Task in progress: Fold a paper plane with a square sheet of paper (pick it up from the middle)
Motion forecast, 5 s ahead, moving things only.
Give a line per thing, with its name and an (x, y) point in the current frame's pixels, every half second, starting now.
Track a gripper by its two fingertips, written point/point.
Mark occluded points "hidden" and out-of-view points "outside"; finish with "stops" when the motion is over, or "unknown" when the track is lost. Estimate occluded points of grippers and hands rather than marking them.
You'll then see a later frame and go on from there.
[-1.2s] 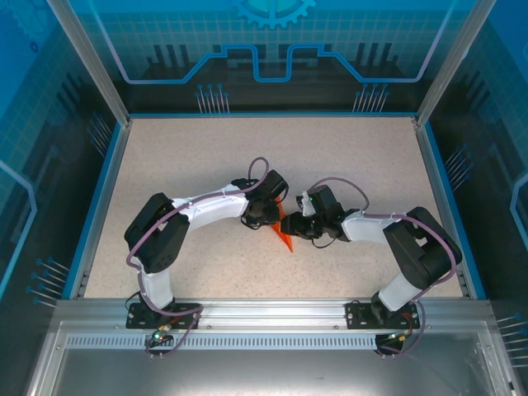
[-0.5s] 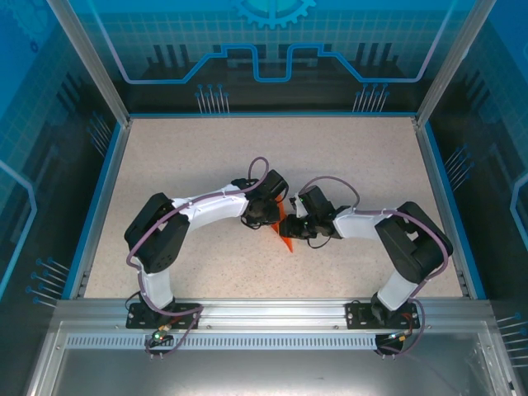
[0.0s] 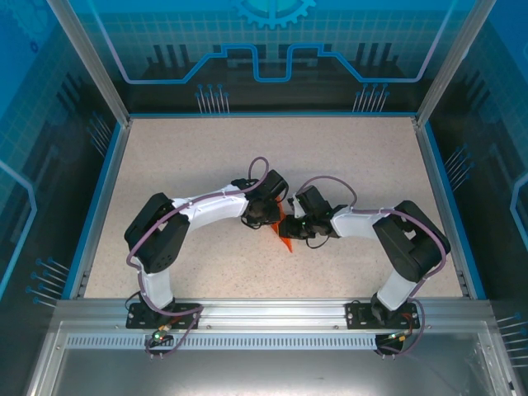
robot's left gripper: (267, 220)/(270, 220) (267, 221)/(272, 221) (251, 212)/(263, 209) (224, 220)/(236, 214) (225, 219)/(236, 213) (226, 221)/(237, 216) (226, 221)/(238, 216) (226, 221)/(238, 216) (224, 218)/(237, 213) (192, 204)/(220, 196) (155, 199)/(184, 190)
robot's right gripper: (280, 232)/(284, 233) (281, 232)/(283, 232) (281, 222)/(281, 222) (286, 222)/(287, 222) (284, 227)/(287, 227) (282, 227)/(288, 227) (280, 227)/(288, 227) (281, 226)/(291, 226) (284, 204)/(301, 204) (362, 186)/(395, 193) (352, 194)/(381, 195)

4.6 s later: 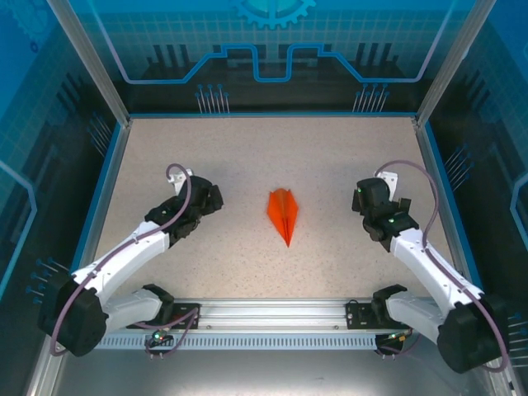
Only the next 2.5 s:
robot's left gripper: (182, 202)/(211, 192) (157, 198)/(186, 191) (168, 188)/(196, 186) stops
robot's right gripper: (366, 195)/(398, 201) (348, 191)/(378, 191) (345, 186)/(374, 183) stops

